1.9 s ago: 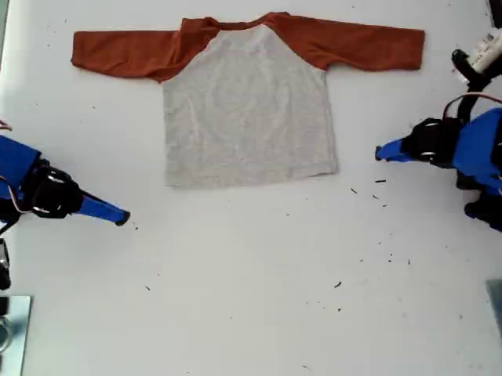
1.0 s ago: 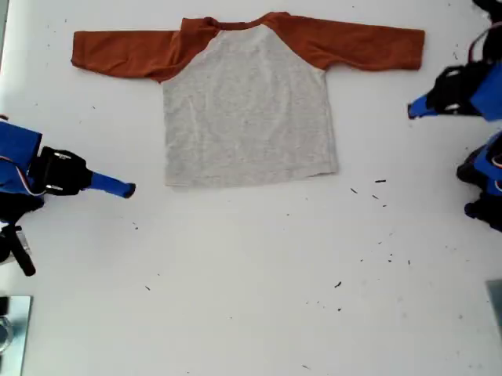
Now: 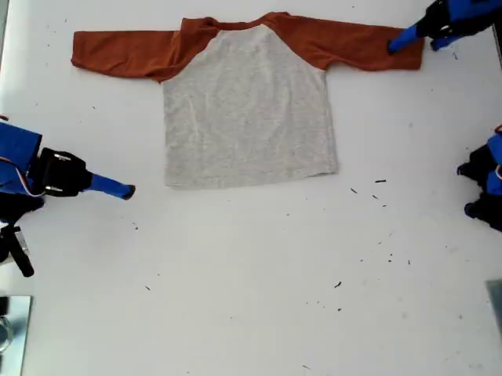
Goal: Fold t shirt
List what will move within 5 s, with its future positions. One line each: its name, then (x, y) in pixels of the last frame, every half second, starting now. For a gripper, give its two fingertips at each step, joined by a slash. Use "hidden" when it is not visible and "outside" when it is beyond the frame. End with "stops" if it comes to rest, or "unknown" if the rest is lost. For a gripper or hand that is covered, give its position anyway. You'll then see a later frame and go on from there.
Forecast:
grey shirt with orange sleeves: (248, 92) (265, 90) (250, 93) (247, 96) (246, 96) (246, 96) (246, 96) (246, 96) (246, 98) (247, 101) (251, 106)
robot's left gripper: (129, 197)/(129, 197) (129, 196)/(129, 196) (129, 196)/(129, 196) (129, 196)/(129, 196) (129, 195)/(129, 195) (117, 153)/(117, 153) (80, 69)/(82, 66) (98, 86)/(122, 73) (99, 80)/(104, 77) (122, 65)/(123, 65) (237, 142)/(259, 135)
robot's right gripper: (440, 30)/(404, 33) (443, 20)/(439, 20) (343, 44)/(337, 45) (330, 68)/(310, 74) (399, 153)/(396, 153) (395, 159)/(392, 159) stops

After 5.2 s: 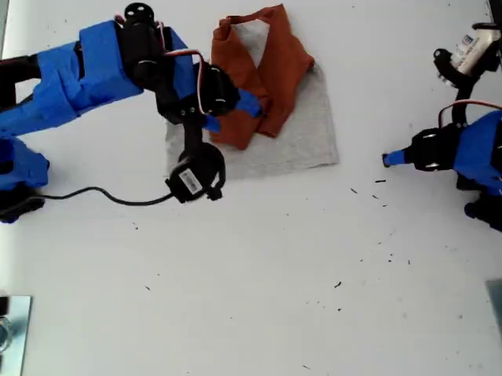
grey shirt with orange sleeves: (254, 109) (254, 109) (254, 109) (254, 109) (254, 109) (257, 117) (259, 169) (243, 188) (236, 189) (231, 190) (229, 191)
robot's left gripper: (221, 129)/(246, 120) (131, 134)/(146, 128) (121, 167)/(121, 167) (149, 169)/(163, 164) (167, 162)/(191, 157) (177, 164)/(178, 164) (169, 235)/(171, 235) (177, 177)/(178, 178) (166, 199)/(175, 201) (111, 213)/(150, 217) (101, 204)/(138, 206)
robot's right gripper: (393, 161)/(390, 161) (393, 161)/(390, 161) (393, 161)/(391, 161) (387, 144)/(362, 148) (342, 133)/(313, 140) (330, 138)/(326, 139) (355, 195)/(352, 197) (329, 139)/(326, 140) (340, 150)/(336, 152) (367, 189)/(341, 195) (317, 231)/(284, 237)

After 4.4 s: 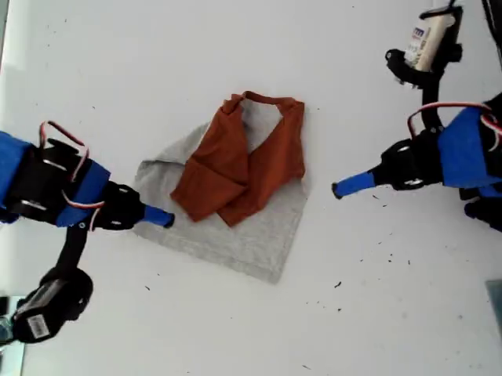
grey shirt with orange sleeves: (231, 190) (229, 191) (227, 192) (225, 194) (225, 194) (227, 194) (232, 194) (250, 193) (255, 165) (256, 113) (256, 109)
robot's left gripper: (116, 216)/(155, 220) (106, 206)/(143, 208) (99, 201)/(131, 204) (108, 206)/(135, 209) (112, 208)/(136, 212) (118, 209)/(125, 210) (139, 222)/(139, 222) (184, 260)/(184, 260) (189, 199)/(190, 199) (169, 88)/(190, 68) (125, 103)/(125, 83)
robot's right gripper: (368, 176)/(343, 182) (329, 227)/(296, 233) (287, 243)/(255, 250) (300, 259)/(267, 266) (290, 266)/(258, 273) (274, 251)/(254, 255) (286, 247)/(283, 248) (341, 228)/(338, 228) (313, 170)/(310, 170) (347, 76)/(334, 51) (369, 123)/(349, 105)

